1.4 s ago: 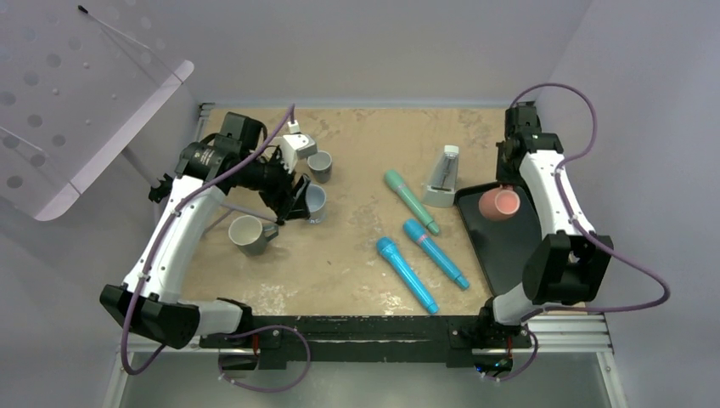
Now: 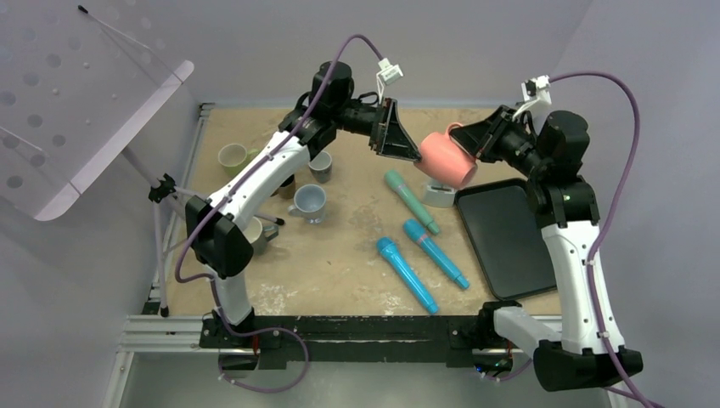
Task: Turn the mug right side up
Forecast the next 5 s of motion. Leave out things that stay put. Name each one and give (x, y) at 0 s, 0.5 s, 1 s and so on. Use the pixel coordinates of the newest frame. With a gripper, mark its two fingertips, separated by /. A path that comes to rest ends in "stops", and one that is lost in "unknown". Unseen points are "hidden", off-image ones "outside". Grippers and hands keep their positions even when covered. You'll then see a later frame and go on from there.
pink mug: (447, 159) (425, 155) (386, 152) (279, 160) (248, 169) (249, 172) (252, 176) stops
robot's left gripper: (419, 151)/(421, 157) (428, 158)/(428, 158) (392, 164)/(393, 165) (280, 163)/(282, 165) (260, 170)/(262, 172) (259, 175)/(261, 176) (262, 182)/(264, 183) (265, 184)/(267, 186) (254, 179)/(265, 186) (248, 150)/(270, 164) (227, 201)/(261, 218)
robot's right gripper: (454, 131)/(456, 131) (435, 125)/(437, 125) (431, 121)/(451, 125) (442, 123)/(466, 128) (447, 131)/(472, 136) (450, 138)/(476, 142) (450, 140)/(476, 143) (450, 141)/(477, 144) (450, 141)/(477, 144) (469, 143)/(500, 146) (482, 178)/(509, 184)

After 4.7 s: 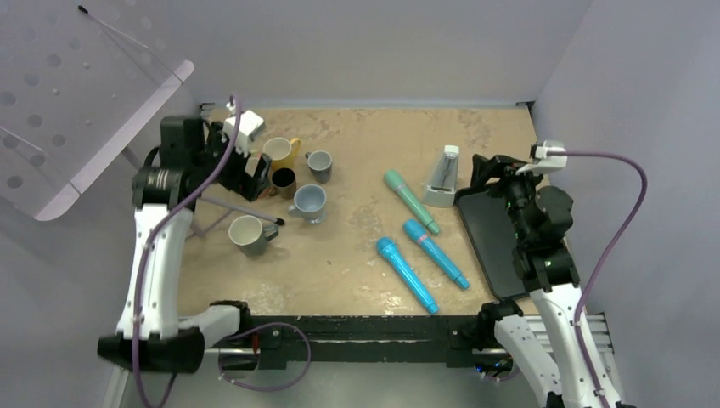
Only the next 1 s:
robot's left gripper: (240, 159)/(269, 181) (226, 218)/(261, 230) (218, 219)/(253, 226)
robot's right gripper: (475, 154)/(506, 156) (483, 194)/(509, 202) (483, 195)/(510, 203)

